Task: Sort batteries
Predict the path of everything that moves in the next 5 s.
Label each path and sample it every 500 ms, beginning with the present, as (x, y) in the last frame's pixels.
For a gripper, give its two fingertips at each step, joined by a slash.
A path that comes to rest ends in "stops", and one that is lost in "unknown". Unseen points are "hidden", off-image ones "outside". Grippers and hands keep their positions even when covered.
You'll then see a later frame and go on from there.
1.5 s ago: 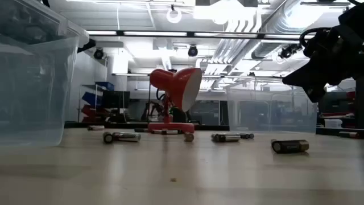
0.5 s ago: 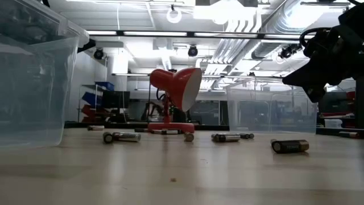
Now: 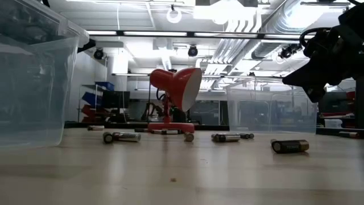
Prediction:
black and copper battery: (290, 146) (290, 146) (290, 146) (290, 146) (290, 146) (290, 146) (290, 146) (296, 147) (260, 72) (264, 129) hidden
black and copper battery: (277, 143) (277, 143) (277, 143) (277, 143) (277, 143) (277, 143) (277, 143) (258, 142) (243, 141) (231, 140) (230, 140)
robot's right gripper: (283, 82)/(283, 82) (283, 82)/(283, 82) (281, 80)/(281, 80) outside (256, 50)/(256, 50) (299, 115)/(279, 120) (319, 147)/(284, 144) (309, 168)/(297, 164) (260, 73)/(260, 73) (260, 71)/(265, 70) (230, 30)/(231, 44)

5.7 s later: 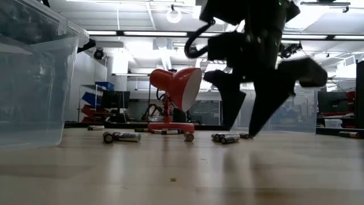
black and copper battery: (230, 140) (229, 140) (243, 140) (256, 140) (257, 140) (237, 142) (211, 145) (197, 147) (185, 148) (235, 97) hidden
black and copper battery: (218, 137) (209, 137) (198, 137) stops
silver and black battery: (227, 138) (223, 137) (218, 136) stops
robot's right gripper: (250, 136)/(228, 131) (243, 141)/(226, 137) (241, 153)/(228, 148) (245, 106)/(252, 108) (265, 143)/(276, 142) (232, 121)/(243, 126) (218, 131)/(229, 137) (176, 141)/(190, 142) (190, 165)/(197, 162) (234, 99)/(234, 99) (271, 72)/(271, 72)

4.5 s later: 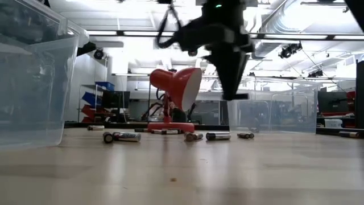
black and copper battery: (235, 97) hidden hidden (279, 130) (292, 131) stops
black and copper battery: (243, 136) (243, 136) (243, 136) (243, 136) (243, 136) (243, 136) (243, 136) (243, 136) (243, 136) (247, 107) (251, 72)
robot's left gripper: (95, 48)/(95, 48) (95, 50)/(95, 50) (95, 50)/(95, 50) (95, 50)/(95, 50) (96, 37)/(96, 37) outside (122, 40)/(124, 35) (123, 44)/(126, 39) (124, 46)/(127, 41) (124, 45)/(127, 40) (131, 36)/(134, 30)
robot's right gripper: (234, 99)/(234, 99) (271, 72)/(271, 72) (250, 72)/(255, 74) (225, 42)/(230, 51) outside/(215, 11) outside/(219, 19) (234, 101)/(243, 107) (234, 130)/(242, 129) (233, 131)/(242, 131) (239, 141)/(248, 140) (228, 74)/(228, 74)

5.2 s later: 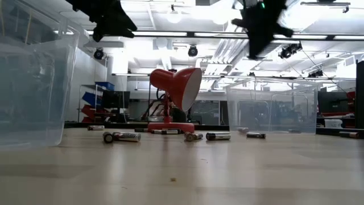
black and copper battery: (189, 137) (189, 137) (189, 137) (189, 137) (189, 137) (189, 137) (193, 98) hidden hidden hidden hidden
black and copper battery: (253, 58) (267, 98) (280, 131) (283, 131) (283, 131) (283, 131) (283, 131) (281, 131) (279, 130) stops
robot's left gripper: (135, 36)/(137, 31) (141, 48)/(142, 42) (114, 48)/(114, 43) (112, 50)/(110, 46) stops
robot's right gripper: (251, 61)/(251, 61) (249, 72)/(257, 73) (210, 73)/(218, 84) (173, 110)/(190, 112) (181, 130)/(198, 128) (177, 141)/(194, 139) (182, 133)/(184, 133) (229, 50)/(231, 50) (258, 84)/(265, 81) (200, 61)/(210, 66) (192, 130)/(204, 131)

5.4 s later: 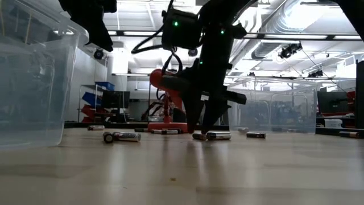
black and copper battery: (200, 137) (224, 98) (249, 60) hidden hidden hidden hidden hidden hidden hidden hidden
silver and black battery: (219, 136) (223, 136) (227, 135) (225, 134) (221, 133) (218, 132) stops
black and copper battery: (142, 130) (142, 130) (142, 130) (142, 130) (142, 130) (142, 130) (141, 123) (134, 87) (182, 46) (232, 53) (265, 98)
robot's left gripper: (112, 51)/(112, 46) (112, 51)/(112, 46) (112, 51)/(112, 46) (127, 46)/(128, 42) (133, 99)/(133, 97) (141, 126)/(140, 126) (137, 136)/(136, 137) (129, 96)/(129, 96) (178, 40)/(178, 40) (239, 52)/(239, 52) (221, 51)/(224, 48)
robot's right gripper: (192, 133)/(203, 134) (199, 149)/(207, 148) (239, 56)/(240, 56) (260, 73)/(267, 71) (245, 57)/(256, 57) (245, 34)/(257, 38) (241, 30)/(252, 35) (242, 31)/(253, 35) (238, 24)/(249, 29) (231, 4)/(240, 11) outside/(241, 6)

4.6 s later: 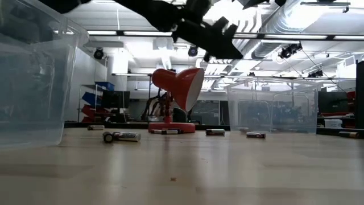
black and copper battery: (241, 57) (271, 109) (284, 133) stops
clear plastic bin: (34, 77) (34, 77) (34, 77) (34, 77) (34, 77) (35, 77) (36, 77) (51, 81) (69, 87) (72, 88) (46, 85)
robot's left gripper: (242, 58)/(242, 58) (213, 46)/(215, 42) (140, 30)/(137, 21) (137, 34)/(132, 28) (39, 1)/outside outside (1, 79)/(1, 79) (77, 87)/(77, 87) (81, 54)/(81, 54) (54, 50)/(54, 50) outside
robot's right gripper: (231, 2)/(241, 9) outside/(240, 6) outside/(228, 2) outside/(217, 4) (201, 6)/(211, 17) (198, 9)/(207, 20) (218, 22)/(224, 31) (235, 10)/(243, 21) (233, 7)/(241, 18) (226, 20)/(235, 27) (225, 22)/(233, 28)

